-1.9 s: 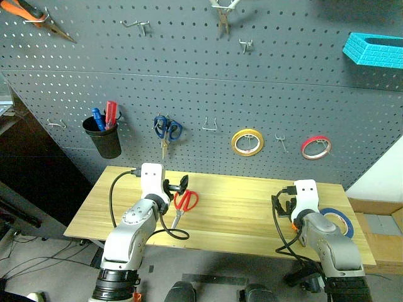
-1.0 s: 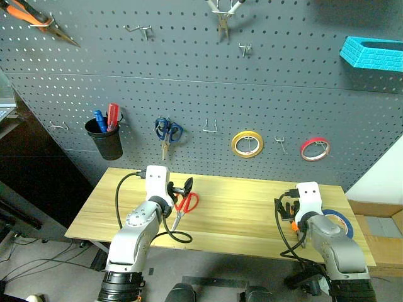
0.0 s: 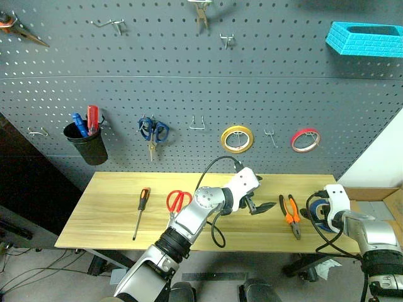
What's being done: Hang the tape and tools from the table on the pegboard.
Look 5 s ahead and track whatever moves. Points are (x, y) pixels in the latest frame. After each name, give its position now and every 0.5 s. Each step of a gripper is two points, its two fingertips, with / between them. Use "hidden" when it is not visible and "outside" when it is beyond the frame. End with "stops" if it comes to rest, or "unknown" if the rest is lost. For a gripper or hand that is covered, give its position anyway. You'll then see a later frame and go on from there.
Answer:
blue tape roll: (326, 216) (324, 213) (322, 212) (319, 211) (318, 210) (321, 206) (307, 189) (286, 157) (275, 144) (273, 145) (274, 136)
left gripper: (262, 178)/(276, 203) (251, 187)/(266, 211) (255, 186)/(271, 210) (259, 185)/(276, 208) (261, 182)/(278, 204) (262, 178)/(279, 200) (243, 166)/(262, 186) (223, 155)/(245, 173) (219, 150)/(241, 168) (221, 156)/(243, 174) (228, 172)/(249, 192)
right gripper: (300, 210)/(324, 208) (298, 209)/(322, 206) (302, 211)/(320, 207) (306, 212)/(319, 208) (308, 212)/(317, 209) (311, 210)/(317, 207) (293, 200)/(299, 197) (273, 172)/(279, 168) (261, 161)/(279, 151) (260, 172)/(284, 160) (271, 182)/(293, 175)

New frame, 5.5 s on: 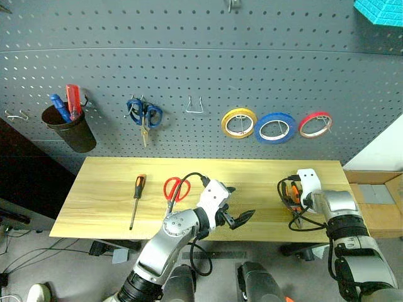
blue tape roll: (275, 128) (276, 128) (280, 129) (291, 134) (303, 141) (304, 141) (302, 141) (300, 140) (296, 139) (290, 138) (284, 134)
orange and black pliers: (292, 204) (292, 202) (266, 191) (240, 130) (215, 56) (214, 60) (218, 80) (222, 101) (226, 102) (224, 103) (217, 100)
red-handled scissors: (174, 197) (173, 197) (176, 195) (183, 194) (191, 193) (193, 193) (192, 193) (192, 193) (189, 194) (186, 194) (182, 193)
orange and black screwdriver: (137, 200) (137, 200) (139, 198) (146, 195) (154, 192) hidden hidden hidden hidden (150, 195) (146, 194)
left gripper: (236, 189)/(256, 210) (233, 184)/(254, 203) (211, 183)/(234, 200) (191, 158)/(217, 171) (172, 126)/(201, 136) (174, 115)/(204, 125) (180, 116)/(209, 126) (186, 116)/(213, 128) (176, 125)/(205, 134) (161, 180)/(186, 184) (160, 203)/(183, 206)
right gripper: (281, 192)/(303, 190) (283, 192)/(298, 191) (256, 186)/(272, 179) (227, 123)/(245, 122) (200, 47)/(218, 55) (198, 54)/(216, 60) (201, 79)/(220, 82) (205, 105)/(224, 103) (212, 117)/(238, 106) (210, 176)/(227, 154) (203, 207)/(214, 179)

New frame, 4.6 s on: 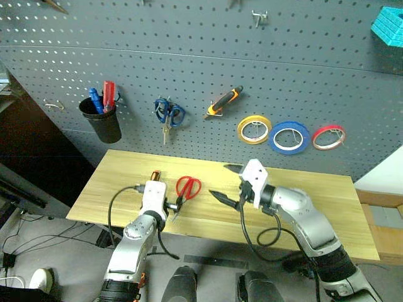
blue tape roll: (289, 138) (283, 133) (282, 131) (283, 131) (285, 133) (289, 140) (293, 147) (287, 146) (281, 142) (284, 130) (286, 121)
orange and black pliers: (223, 103) (216, 99) (214, 98) (214, 97) (217, 98) (222, 105) (228, 111) (223, 112) (217, 110) (215, 94) (211, 83)
red-handled scissors: (186, 194) (181, 193) (179, 193) (175, 189) (169, 175) (168, 149) (167, 124) (165, 132) (165, 131) (149, 115) (137, 107)
orange and black screwdriver: (150, 195) (145, 194) (143, 194) (142, 194) (142, 194) hidden hidden hidden (148, 201) (142, 192) (135, 188)
left gripper: (157, 193)/(182, 196) (161, 206)/(184, 208) (162, 200)/(178, 203) (164, 199)/(172, 201) (161, 186)/(166, 187) (162, 163)/(167, 163) (162, 140)/(167, 140) (155, 142)/(179, 143) (144, 171)/(171, 173) (123, 176)/(148, 178) (129, 173)/(152, 175)
right gripper: (209, 191)/(224, 165) (201, 211)/(212, 182) (202, 204)/(213, 178) (204, 194)/(217, 169) (206, 178)/(222, 154) (203, 155)/(222, 133) (200, 131)/(223, 111) (203, 129)/(227, 111) (204, 163)/(226, 139) (176, 182)/(191, 155) (178, 175)/(195, 150)

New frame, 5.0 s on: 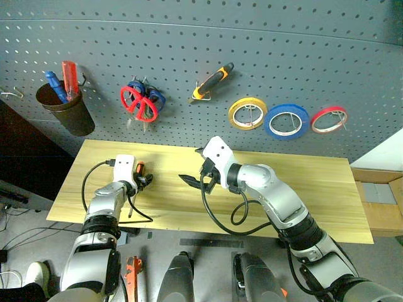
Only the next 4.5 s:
blue tape roll: (286, 121) (285, 121) (293, 133) (291, 138) (290, 139) (288, 140) (292, 132) (294, 125) stops
orange and black pliers: (211, 83) (210, 83) (224, 94) (227, 100) (226, 102) (225, 103) (224, 93) (222, 84) stops
red-handled scissors: (137, 107) (144, 109) (165, 114) (167, 117) (168, 119) (166, 121) (160, 112) (157, 106) stops
orange and black screwdriver: (135, 188) (133, 189) (104, 139) (78, 82) (77, 66) (73, 50) (79, 54) (87, 77) (91, 82) (96, 86)
left gripper: (129, 173)/(152, 175) (132, 174)/(139, 175) (101, 129)/(108, 129) (73, 67)/(82, 67) (71, 49)/(79, 48) (67, 29)/(76, 28) (73, 35)/(81, 33) (69, 41)/(91, 40) (61, 35)/(99, 35) (67, 34)/(116, 34)
right gripper: (178, 175)/(195, 150) (182, 172)/(198, 148) (182, 166)/(200, 141) (170, 145)/(194, 122) (159, 124)/(187, 103) (150, 107)/(181, 87) (161, 109)/(190, 91) (170, 110)/(198, 94) (182, 109)/(210, 90) (196, 119)/(223, 96)

